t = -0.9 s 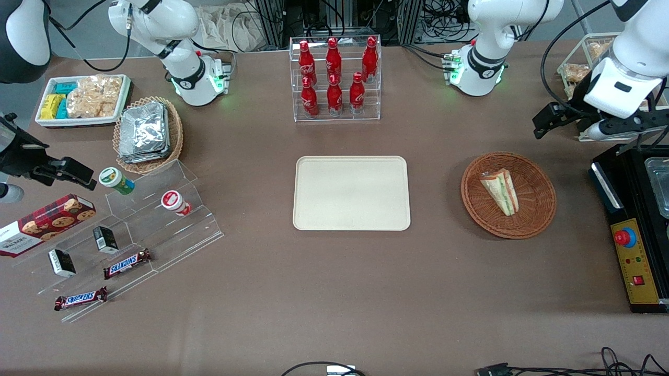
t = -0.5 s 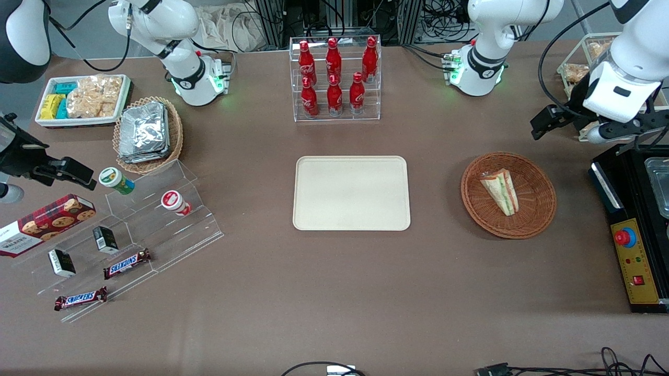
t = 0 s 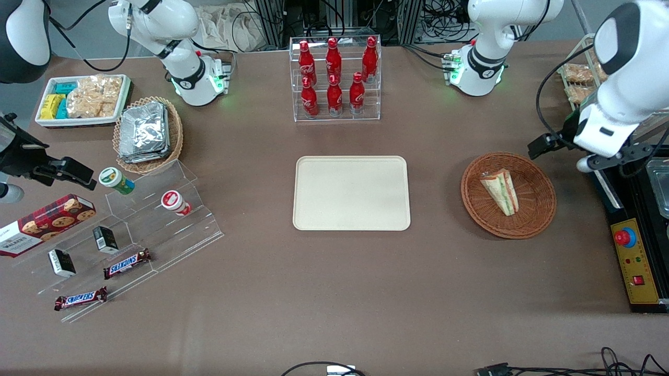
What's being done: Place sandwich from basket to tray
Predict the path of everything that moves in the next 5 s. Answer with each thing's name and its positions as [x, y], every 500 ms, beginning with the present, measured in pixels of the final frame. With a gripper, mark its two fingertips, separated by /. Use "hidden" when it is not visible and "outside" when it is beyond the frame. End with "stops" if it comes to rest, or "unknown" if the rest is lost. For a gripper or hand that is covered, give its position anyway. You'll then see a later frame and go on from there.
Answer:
wrapped triangular sandwich: [501, 191] [501, 191] [501, 191] [501, 191] [500, 192] [512, 181] [550, 143] [536, 137] [436, 136] [398, 159] [389, 181]
gripper: [531, 157]/[565, 148] [500, 183]/[527, 175] [488, 191]/[514, 183] [490, 190]/[511, 184] [495, 189]/[504, 187] [509, 176]/[514, 175] [552, 136]/[558, 135] [534, 129]/[541, 128] [420, 116]/[427, 116] [392, 145]/[398, 145] [384, 170]/[389, 170]

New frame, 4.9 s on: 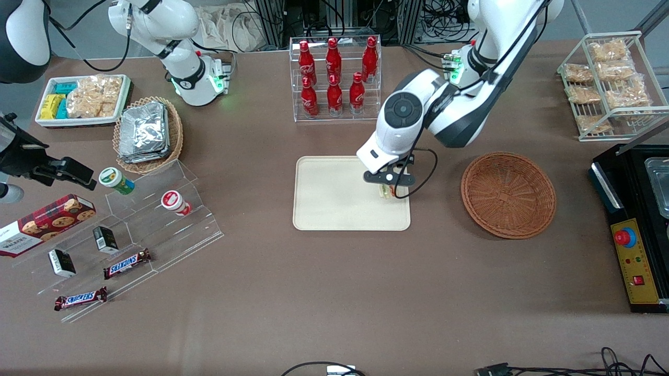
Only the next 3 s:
wrapped triangular sandwich: [389, 179] [390, 191] stops
gripper: [383, 167]/[389, 167] [387, 184]/[391, 184] [387, 185]/[394, 186] [379, 184]/[403, 187] [379, 183]/[406, 186] [397, 180]/[429, 180] [466, 171]/[505, 165]

